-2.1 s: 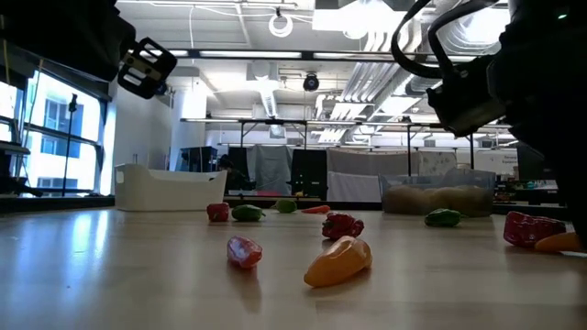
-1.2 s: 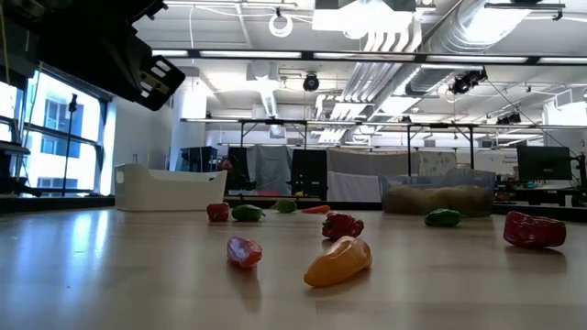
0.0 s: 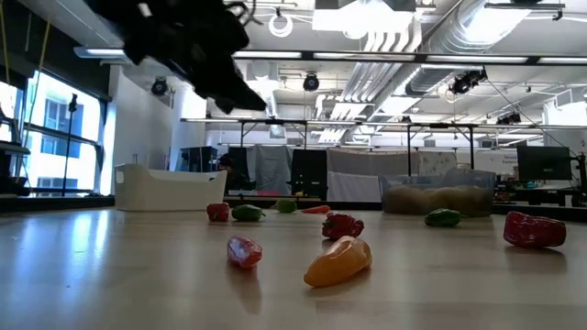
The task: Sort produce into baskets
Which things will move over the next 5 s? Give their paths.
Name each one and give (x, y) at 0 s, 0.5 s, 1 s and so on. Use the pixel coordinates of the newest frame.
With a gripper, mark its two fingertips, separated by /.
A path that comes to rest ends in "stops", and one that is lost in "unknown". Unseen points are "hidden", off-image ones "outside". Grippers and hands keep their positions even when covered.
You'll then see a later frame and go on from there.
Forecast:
slim red-orange pepper: (316, 210) (316, 210) (316, 210) (316, 210) (316, 210) (316, 210) (316, 210) (317, 207) (319, 194) (382, 124) hidden
robot's left gripper: (265, 109)/(265, 109) (302, 170)/(302, 170) (307, 184)/(308, 184) (281, 163)/(279, 160) (292, 170)/(292, 170) (279, 139)/(279, 139) (274, 153)/(274, 153) (274, 160)/(274, 160) (277, 159)/(277, 159) (278, 159)/(278, 159) (281, 156)/(281, 156)
robot's right gripper: outside outside outside (528, 123)/(526, 128) (368, 141)/(368, 141) (337, 176)/(337, 177) (324, 196)/(327, 195) (320, 208)/(322, 207) (330, 202)/(330, 202) (396, 119)/(396, 119) outside

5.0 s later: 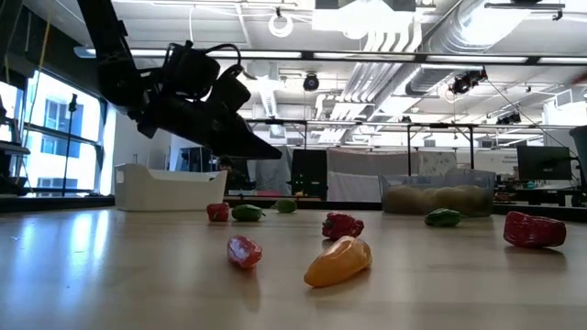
blue basket: (581, 160) (581, 160) (581, 160) (581, 160) (581, 160) (572, 182) stops
orange pepper: hidden hidden hidden hidden hidden hidden hidden hidden (314, 5) (352, 13) (364, 15)
robot's left gripper: (281, 156)/(281, 156) (292, 148)/(292, 148) (296, 155)/(296, 155) (275, 121)/(275, 121) outside outside outside outside (260, 37)/(260, 36) (367, 13)/(367, 13) (372, 11)/(372, 11)
robot's right gripper: outside outside outside outside outside outside outside outside outside/(546, 4) outside outside

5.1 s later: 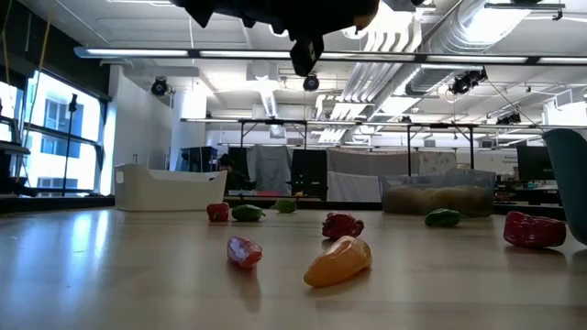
orange pepper: (364, 15) (360, 15) (361, 11) (363, 7) (398, 12) (518, 26) hidden hidden hidden hidden hidden
long red pepper: (244, 252) (244, 252) (244, 252) (244, 252) (244, 252) (244, 252) (244, 252) (244, 252) (244, 252) (265, 208) (287, 164)
robot's left gripper: (372, 11)/(372, 11) (364, 17)/(364, 17) (367, 7)/(367, 7) outside (372, 17)/(371, 5) (354, 65)/(350, 47) (319, 91)/(314, 73) (282, 105)/(267, 88) (225, 135)/(168, 129) (260, 205)/(201, 211) (250, 263)/(230, 267)
robot's right gripper: outside outside outside outside outside (564, 33)/(564, 34) outside outside (451, 48)/(446, 79) (435, 43)/(429, 73) (433, 40)/(426, 71)

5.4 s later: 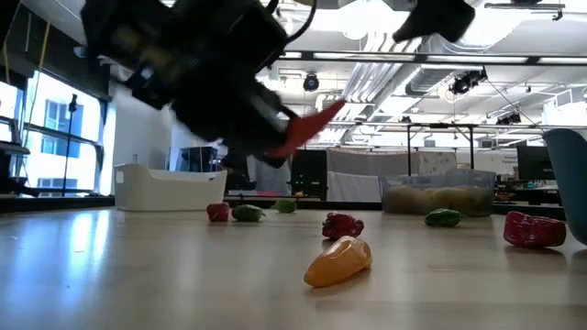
long red pepper: (304, 129) (332, 45) (340, 6) (343, 3) hidden hidden hidden hidden hidden hidden hidden
glossy orange pepper: (339, 261) (339, 261) (339, 261) (339, 261) (339, 261) (339, 261) (339, 261) (339, 261) (339, 261) (338, 261) (341, 192)
robot's left gripper: (290, 148)/(289, 147) (335, 14)/(335, 14) outside outside (362, 56)/(352, 33) (347, 83)/(340, 70) (304, 127)/(295, 118) (274, 129)/(263, 124) (260, 129)/(252, 124) stops
robot's right gripper: (406, 2)/(396, 39) outside/(373, 5) outside outside outside outside outside outside/(490, 42) (390, 109)/(359, 140) (377, 229)/(339, 234) (360, 246)/(357, 247)

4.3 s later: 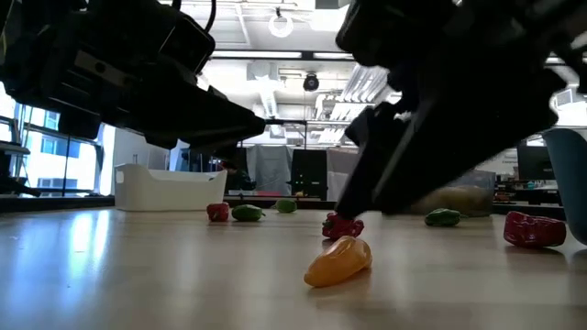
glossy orange pepper: (339, 261) (339, 238) (343, 146) hidden hidden hidden hidden hidden hidden hidden hidden
wrinkled dark red pepper: (342, 226) (342, 226) (342, 226) (342, 226) (342, 226) (342, 226) (342, 226) (341, 221) (339, 212) (337, 203) (272, 128)
robot's left gripper: (261, 130)/(253, 125) (262, 130)/(254, 125) (272, 127)/(266, 122) (277, 122)/(272, 117) (282, 124)/(278, 119) (331, 149)/(333, 144) (315, 175)/(331, 159) (322, 200)/(339, 190) (334, 223)/(352, 221) (338, 196)/(341, 196) (267, 106)/(267, 106)
robot's right gripper: (384, 205)/(348, 214) (362, 263)/(340, 264) (398, 101)/(396, 104) outside outside outside outside outside outside outside outside

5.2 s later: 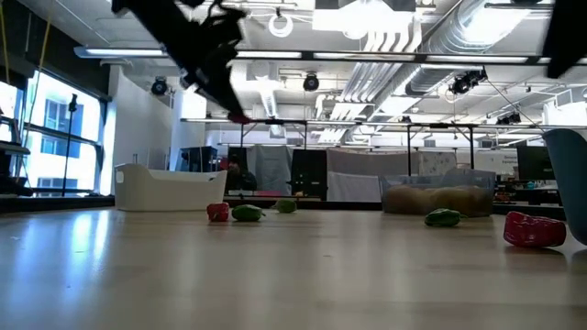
wrinkled dark red pepper: (238, 116) (189, 164) hidden hidden hidden hidden hidden hidden hidden hidden hidden
dark green pepper: (247, 213) (247, 213) (247, 213) (247, 213) (247, 213) (247, 213) (247, 213) (241, 209) (211, 190) (181, 171) hidden
robot's left gripper: (239, 113)/(240, 113) (190, 161)/(190, 161) (194, 183)/(194, 183) (199, 173)/(204, 174) (220, 150)/(222, 148) (225, 155)/(227, 150) (251, 193)/(257, 193) (255, 215)/(260, 219) (252, 159)/(253, 159) (186, 173)/(187, 173) (183, 178)/(189, 180)
robot's right gripper: (548, 57)/(552, 76) (438, 81)/(448, 90) (392, 90)/(402, 95) (364, 129)/(374, 130) (329, 142)/(340, 148) (325, 137)/(337, 143) (319, 130)/(331, 136) stops

